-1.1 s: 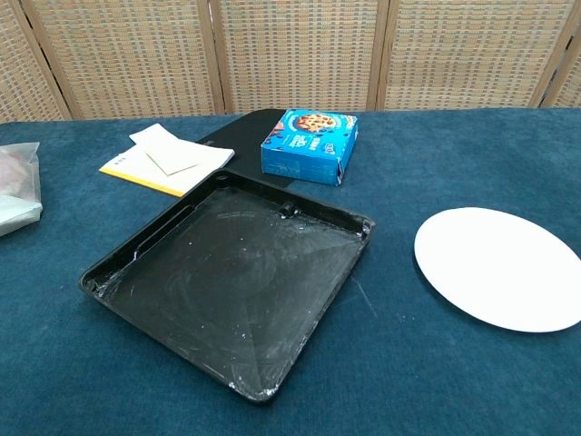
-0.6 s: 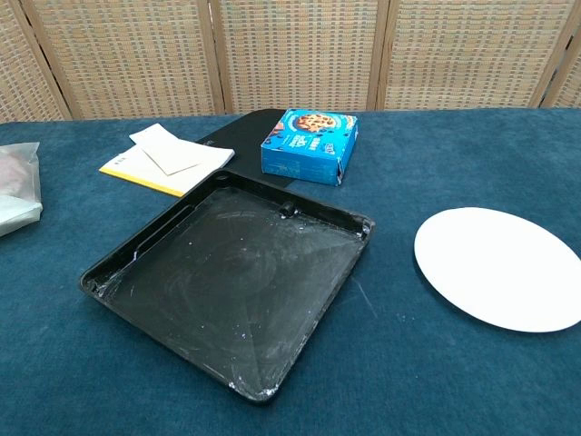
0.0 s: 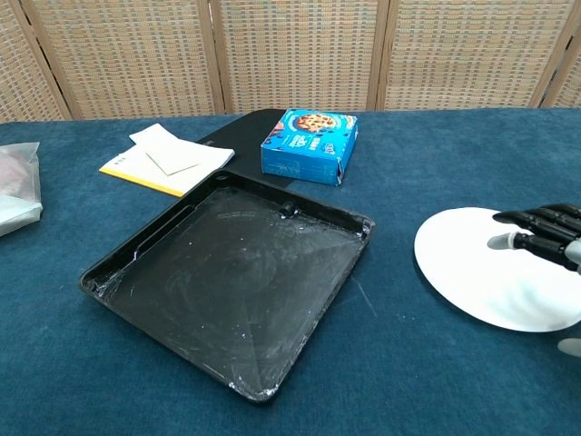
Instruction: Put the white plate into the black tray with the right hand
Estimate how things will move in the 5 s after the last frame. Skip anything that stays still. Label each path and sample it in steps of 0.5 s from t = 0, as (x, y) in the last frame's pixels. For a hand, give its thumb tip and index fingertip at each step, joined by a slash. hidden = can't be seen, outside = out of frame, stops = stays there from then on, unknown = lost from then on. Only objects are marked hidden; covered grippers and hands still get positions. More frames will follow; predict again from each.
white plate: (502, 269) (502, 269) (493, 255) (485, 233) (480, 160) (356, 112) (224, 156) (191, 209) (205, 241) (217, 258) (221, 263)
five-fingered robot hand: (560, 345)/(489, 243) (535, 343)/(478, 268) (510, 303)/(484, 270) (510, 255)/(502, 251) (514, 139)/(504, 133) (386, 80)/(375, 72) (241, 117)/(227, 111) (217, 177)/(174, 149) (295, 206)/(194, 132) (406, 181)/(302, 105) outside

